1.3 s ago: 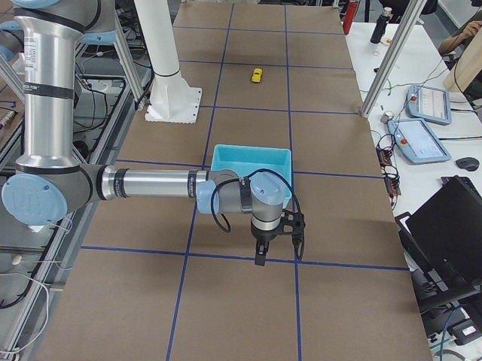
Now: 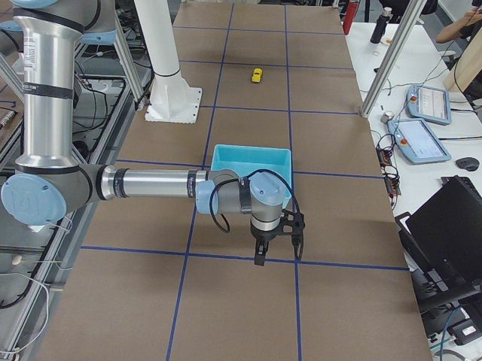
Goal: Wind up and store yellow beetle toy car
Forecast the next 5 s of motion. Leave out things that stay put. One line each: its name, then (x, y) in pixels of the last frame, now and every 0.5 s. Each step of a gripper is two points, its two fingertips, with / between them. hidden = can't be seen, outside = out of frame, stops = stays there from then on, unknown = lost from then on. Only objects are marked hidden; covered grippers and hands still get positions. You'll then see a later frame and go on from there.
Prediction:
robot's left gripper: outside/(261, 0) (269, 8)/(262, 13) (269, 30)/(257, 33) (261, 47)/(247, 49) (264, 49)/(248, 49) (267, 57)/(252, 55) (265, 67)/(250, 66) (260, 74)/(245, 72) (258, 78)/(244, 75) (260, 78)/(246, 76) (263, 78)/(249, 76)

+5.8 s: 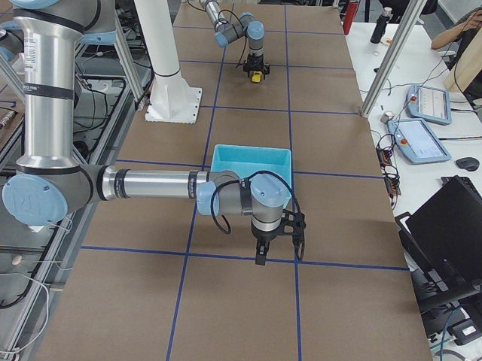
yellow beetle toy car: (257, 75) (257, 75) (257, 75) (257, 73) (257, 65) (257, 61) (255, 62) stops
robot's left gripper: (262, 80)/(247, 78) (261, 81)/(248, 78) (260, 81)/(249, 78) (259, 79)/(252, 78) (261, 72)/(253, 71) (259, 64)/(251, 64) (260, 67)/(251, 66) (255, 68)/(247, 67) stops

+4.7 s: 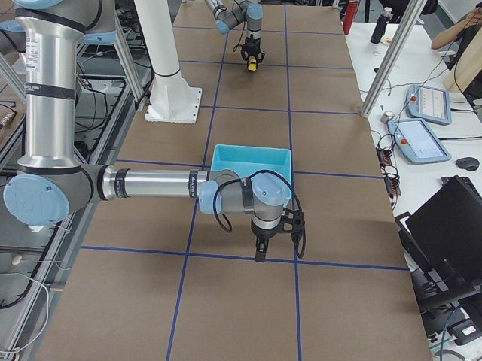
yellow beetle toy car: (252, 64) (252, 64) (252, 64) (252, 62) (252, 61) (252, 60) (252, 59) (251, 58) stops

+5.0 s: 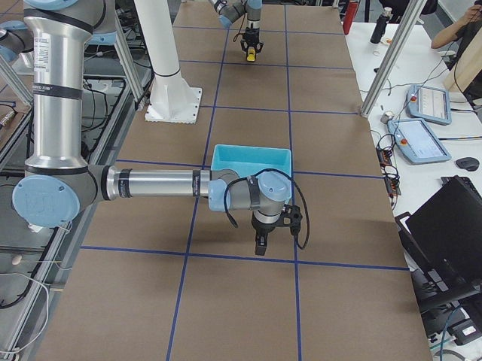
yellow beetle toy car: (251, 54) (251, 56) (250, 62) (241, 96) (234, 125) (231, 134) (229, 143) (227, 147) stops
robot's left gripper: (253, 60)/(245, 59) (253, 58)/(245, 57) (259, 54)/(246, 52) (267, 42)/(253, 41) (271, 27)/(260, 30) (267, 11)/(262, 18) (265, 4)/(264, 11) outside/(264, 4) outside/(261, 0) stops
robot's right gripper: (259, 227)/(258, 252) (259, 227)/(258, 251) (259, 228)/(258, 252) (260, 227)/(259, 251) (260, 225)/(260, 249) (283, 200)/(287, 222) (288, 142)/(300, 159) (263, 110)/(278, 121) (239, 119)/(257, 125) (224, 135)/(243, 138) (218, 141)/(237, 143)

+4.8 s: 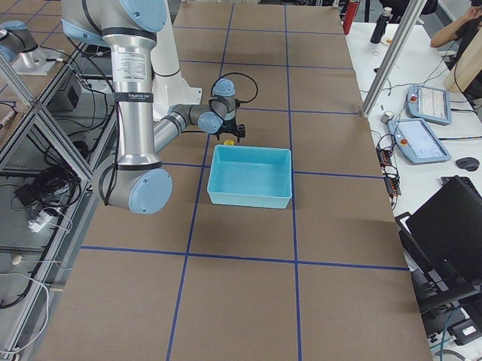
yellow beetle toy car: (227, 147) (227, 147) (227, 147) (227, 147) (227, 147) (227, 146) (239, 135) (253, 122) (259, 128) (258, 154) (255, 170)
robot's right gripper: (219, 140)/(238, 141) (216, 143)/(234, 145) (216, 141)/(234, 143) (217, 144)/(235, 146) (216, 145)/(234, 148) (223, 146)/(232, 148) (234, 129)/(243, 130) (249, 110)/(258, 112) (263, 120)/(273, 121) (257, 151)/(267, 151) (250, 169)/(260, 169)

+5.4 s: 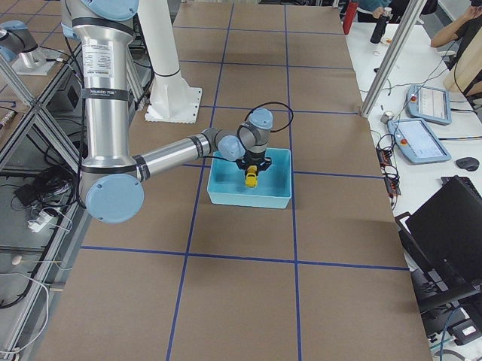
robot's right gripper: (246, 174)/(256, 174) (243, 176)/(252, 177) (238, 170)/(258, 172) (244, 147)/(266, 149) (265, 135)/(284, 146) (283, 165)/(292, 185) (272, 204)/(272, 228) (259, 219)/(257, 244) (263, 214)/(262, 239) stops

